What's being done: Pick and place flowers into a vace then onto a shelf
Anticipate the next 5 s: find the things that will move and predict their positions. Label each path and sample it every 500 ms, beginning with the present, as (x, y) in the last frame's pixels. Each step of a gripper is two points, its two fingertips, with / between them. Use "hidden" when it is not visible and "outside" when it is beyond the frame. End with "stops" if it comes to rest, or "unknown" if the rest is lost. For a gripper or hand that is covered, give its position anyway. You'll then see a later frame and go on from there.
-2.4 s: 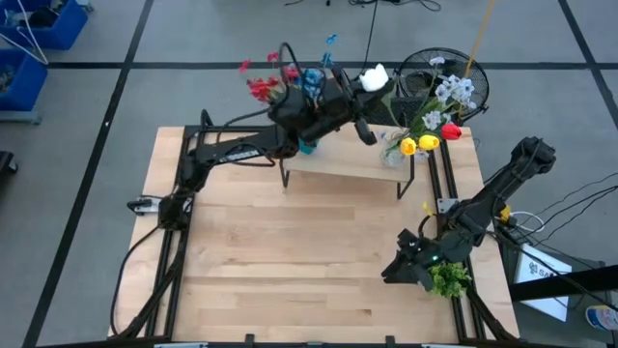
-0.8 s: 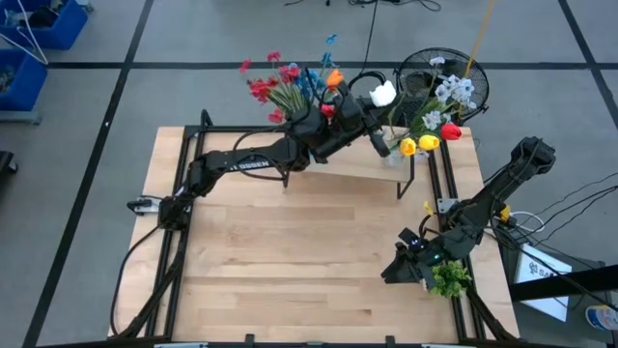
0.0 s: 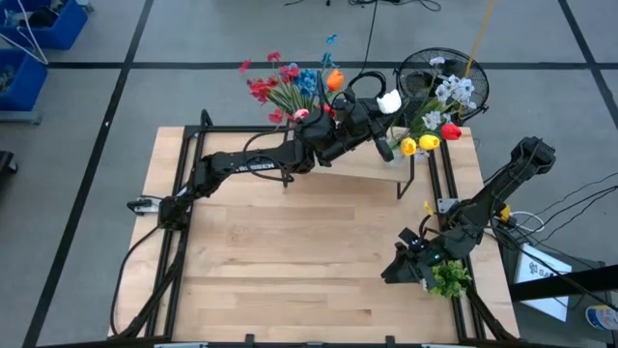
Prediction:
white tulip with green stem: (391, 117) (389, 125) (388, 130) (385, 129) (384, 129) (383, 139) (381, 158) (376, 223) (382, 230) (380, 228) (380, 222)
robot's left gripper: (402, 102)/(403, 104) (401, 113)/(404, 117) (403, 118)/(405, 123) (398, 117)/(401, 121) (390, 104)/(393, 109) (390, 98)/(391, 98) (398, 148)/(398, 148) (399, 216)/(399, 217) (405, 221)/(405, 221) (403, 224)/(403, 224) (403, 213)/(403, 213)
robot's right gripper: (385, 281)/(382, 277) (385, 282)/(382, 277) (386, 283)/(383, 279) (386, 283)/(383, 279) (387, 283)/(383, 279) (387, 283)/(383, 279) (385, 272)/(380, 266) (373, 229)/(371, 220) (375, 237)/(371, 228) (377, 240)/(373, 230) (378, 232)/(375, 224)

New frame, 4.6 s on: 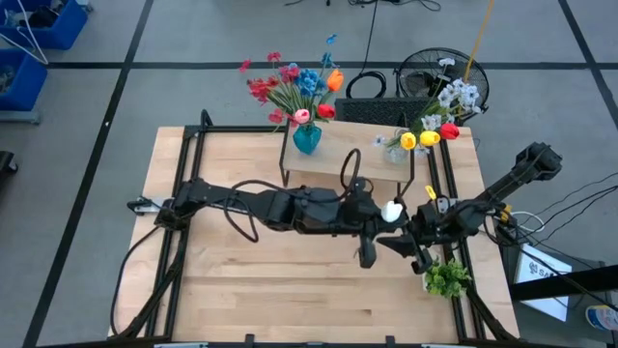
white tulip with green stem: (380, 227) (380, 221) (384, 214) (388, 208) (391, 205) (392, 191) (381, 166) (362, 152) (363, 123) (359, 96) (361, 80)
robot's left gripper: (403, 223)/(403, 223) (404, 214)/(404, 214) (403, 210)/(403, 211) (387, 210)/(390, 220) (382, 207)/(384, 216) (388, 201)/(389, 203) (382, 168)/(382, 168) (368, 155)/(368, 155) (372, 135)/(372, 135) (358, 115)/(358, 115) (367, 74)/(367, 74)
robot's right gripper: (377, 239)/(373, 229) (377, 230)/(374, 222) (374, 223)/(373, 219) (374, 212)/(374, 211) (383, 211)/(383, 211) (383, 211)/(383, 209) (376, 230)/(374, 222) (381, 246)/(377, 235) stops

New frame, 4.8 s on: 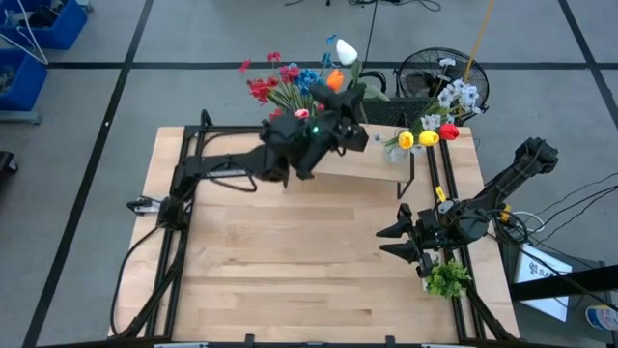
white tulip with green stem: (356, 78) (369, 83) (382, 87) (383, 89) (324, 106) (344, 205) (361, 261) (358, 260) (365, 252) (368, 248) (370, 244)
robot's left gripper: (364, 85)/(364, 85) (381, 75)/(381, 75) (395, 95)/(395, 95) (382, 88)/(382, 88) (322, 124)/(322, 124) (351, 215)/(351, 215) (364, 273)/(364, 273) (352, 274)/(352, 274) (360, 258)/(360, 258) (363, 248)/(363, 248) (368, 245)/(368, 245)
robot's right gripper: (380, 246)/(377, 235) (380, 246)/(377, 234) (379, 244)/(377, 233) (380, 244)/(377, 233) (380, 244)/(377, 233) (388, 201)/(385, 191) (369, 216)/(364, 208) (378, 229)/(371, 220) (390, 231)/(380, 221) (393, 229)/(384, 218) (397, 227)/(388, 215)

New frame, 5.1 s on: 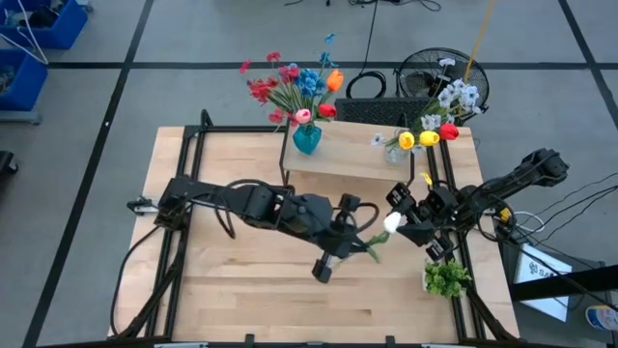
white tulip with green stem: (371, 243) (372, 234) (403, 192) (412, 173) (407, 175) (403, 175) (401, 171) (402, 167) (404, 159) stops
robot's left gripper: (368, 248)/(368, 248) (376, 234)/(376, 237) (355, 206)/(356, 217) (305, 178)/(309, 189) (307, 165)/(311, 175) (310, 170)/(313, 181) stops
robot's right gripper: (397, 227)/(388, 215) (388, 223)/(387, 222) (427, 186)/(426, 184) (421, 163)/(422, 162) (402, 190)/(403, 189) (398, 186)/(399, 185) (395, 180)/(395, 180) (395, 179)/(396, 178) (404, 168)/(404, 167) (404, 166)/(408, 162) (402, 172)/(411, 161)

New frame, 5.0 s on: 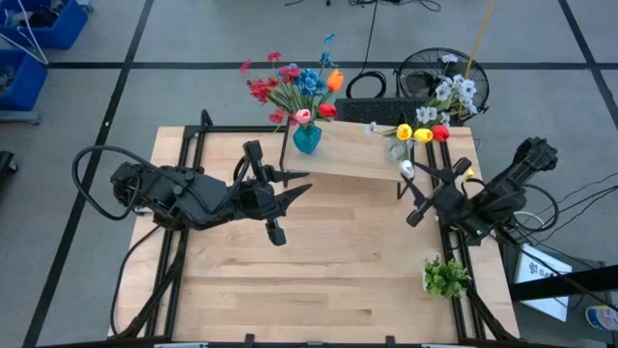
robot's left gripper: (309, 173)/(311, 183) (309, 173)/(311, 183) (309, 173)/(311, 183) (310, 171)/(313, 182) (310, 171)/(313, 182) (301, 154)/(305, 164) (193, 135)/(194, 146) (237, 223)/(235, 232) (224, 216)/(220, 224) (230, 212)/(227, 220) (212, 192)/(209, 200)
robot's right gripper: (402, 172)/(411, 161) (405, 171)/(416, 159) (412, 179)/(418, 172) (402, 166)/(402, 166) (404, 164)/(404, 164) (450, 180)/(450, 180) (452, 189)/(452, 189) (425, 226)/(425, 226) (415, 218)/(415, 218) (396, 214)/(396, 214) (392, 196)/(392, 196)

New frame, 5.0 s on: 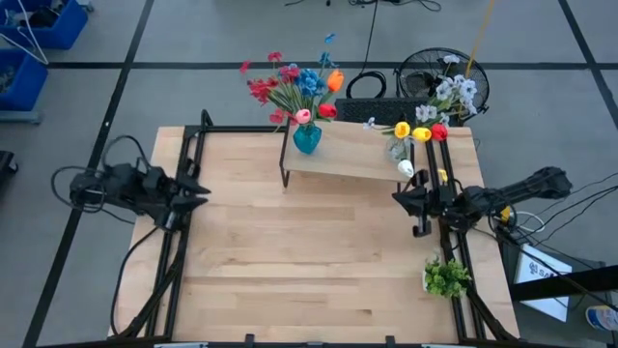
robot's left gripper: (212, 192)/(209, 200) (227, 204)/(224, 211) (232, 212)/(230, 219) (239, 210)/(238, 217) (236, 197)/(236, 205) stops

